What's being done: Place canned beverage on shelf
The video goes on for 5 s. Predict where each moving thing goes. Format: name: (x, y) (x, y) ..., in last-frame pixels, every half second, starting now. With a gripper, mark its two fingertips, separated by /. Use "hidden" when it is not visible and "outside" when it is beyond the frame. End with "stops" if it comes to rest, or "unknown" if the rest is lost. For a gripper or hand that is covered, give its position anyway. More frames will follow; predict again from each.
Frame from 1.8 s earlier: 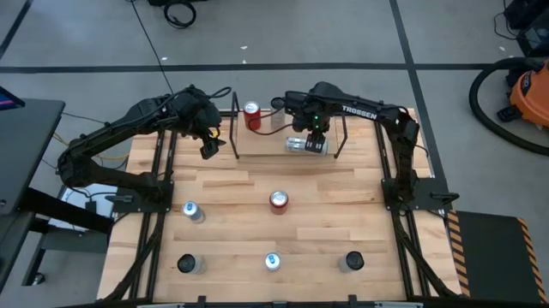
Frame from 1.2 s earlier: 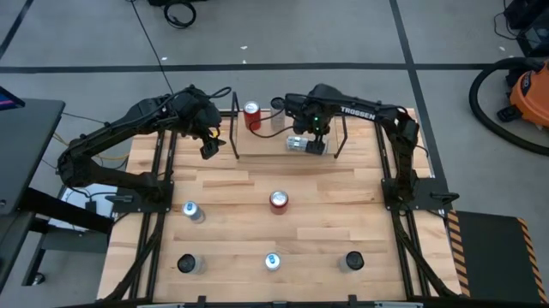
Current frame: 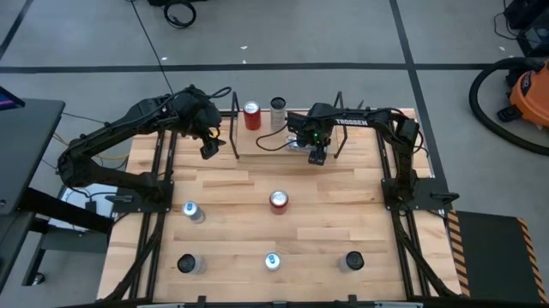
silver can with black lid: (306, 145) (303, 144) (299, 143) (298, 145) stops
robot's left gripper: (220, 126)/(226, 142) (222, 125)/(227, 141) (228, 125)/(233, 141) (247, 136)/(250, 153) (246, 140)/(249, 155) (252, 130)/(257, 146) (255, 122)/(261, 138) (256, 115)/(263, 130) (268, 124)/(271, 139) (270, 128)/(273, 142) (276, 122)/(279, 136)
robot's right gripper: (321, 157)/(324, 143) (333, 156)/(335, 142) (318, 152)/(320, 137) (318, 159)/(319, 144) stops

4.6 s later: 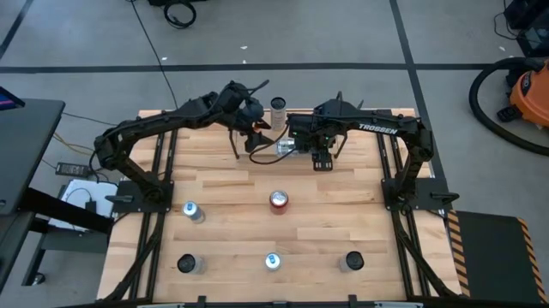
robot's left gripper: (271, 129)/(273, 143) (276, 122)/(279, 137) (277, 132)/(278, 147) (275, 135)/(275, 151) (283, 147)/(281, 163) (287, 151)/(286, 166) stops
robot's right gripper: (319, 158)/(318, 143) (318, 159)/(318, 144) (318, 163)/(318, 148) (317, 169)/(317, 154) (318, 168)/(317, 153) (318, 168)/(317, 154) (318, 168)/(317, 152) (318, 167)/(316, 151) (318, 166)/(316, 149) (319, 161)/(318, 144) (318, 158)/(317, 141)

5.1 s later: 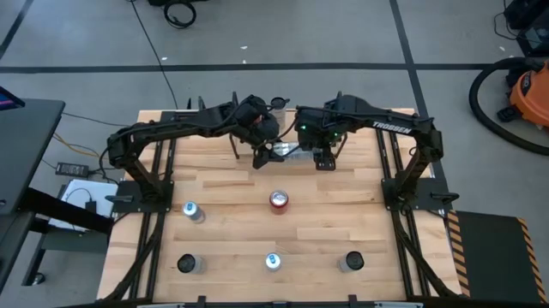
silver can with black lid: (293, 151) (291, 151) (291, 151) (293, 149) (294, 147) (294, 147) (294, 147) (295, 146) (299, 141) stops
robot's left gripper: (285, 152)/(284, 165) (281, 156)/(280, 168) (281, 156)/(281, 168) (284, 152)/(283, 165) (284, 148)/(283, 161) (284, 149)/(283, 162) (283, 148)/(283, 161) (283, 143)/(283, 157) (285, 142)/(285, 156) (294, 144)/(295, 159) (293, 142)/(294, 157)
robot's right gripper: (316, 157)/(315, 139) (309, 154)/(308, 136) (308, 156)/(307, 138) (313, 153)/(313, 134) (315, 148)/(315, 130) (314, 154)/(313, 135) (314, 154)/(312, 132) (315, 154)/(313, 132) (314, 137)/(317, 114) (318, 124)/(324, 102) (316, 125)/(322, 104)

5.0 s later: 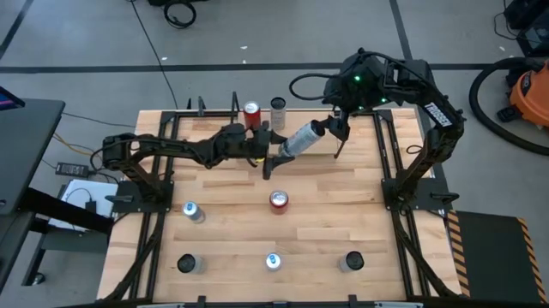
robot's left gripper: (293, 142)/(294, 157) (290, 140)/(294, 155) (288, 137)/(293, 152) (287, 134)/(294, 149) (287, 133)/(293, 147) (287, 133)/(293, 147) (286, 131)/(294, 149) (282, 131)/(290, 150) (267, 139)/(269, 160) stops
robot's right gripper: (316, 125)/(322, 104) (306, 120)/(316, 103) (304, 124)/(319, 114) (302, 125)/(318, 116) (299, 129)/(315, 120) (299, 136)/(309, 126) (301, 136)/(309, 125) (306, 135)/(313, 122) (303, 135)/(304, 120) (300, 136)/(301, 122) (297, 136)/(297, 122)

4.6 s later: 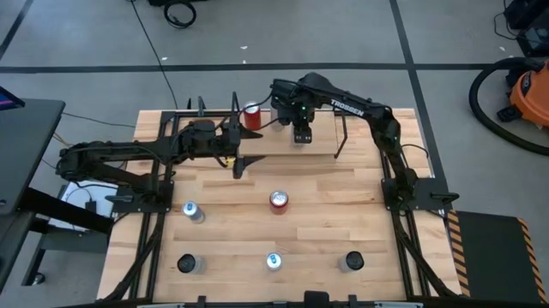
robot's right gripper: (301, 135)/(301, 121) (297, 135)/(298, 122) (298, 136)/(299, 122) (298, 139)/(298, 124) (298, 139)/(298, 124) (299, 137)/(300, 121) (299, 133)/(305, 119) (291, 130)/(302, 119) (293, 131)/(303, 120) (294, 131)/(302, 120) (289, 129)/(294, 116)

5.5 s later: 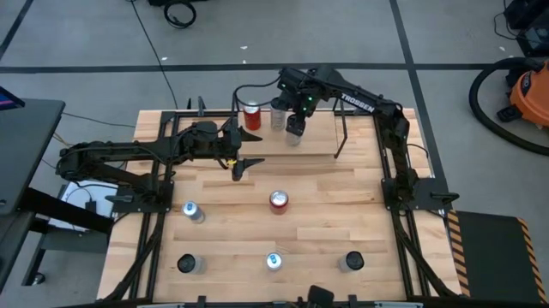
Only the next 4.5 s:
silver can with black lid: (294, 128) (293, 128) (289, 130) (288, 129) (288, 127) (287, 126) (285, 129) stops
robot's right gripper: (293, 130)/(298, 118) (292, 129)/(298, 118) (287, 132)/(292, 122) (279, 132)/(283, 120) (280, 129)/(284, 116) stops

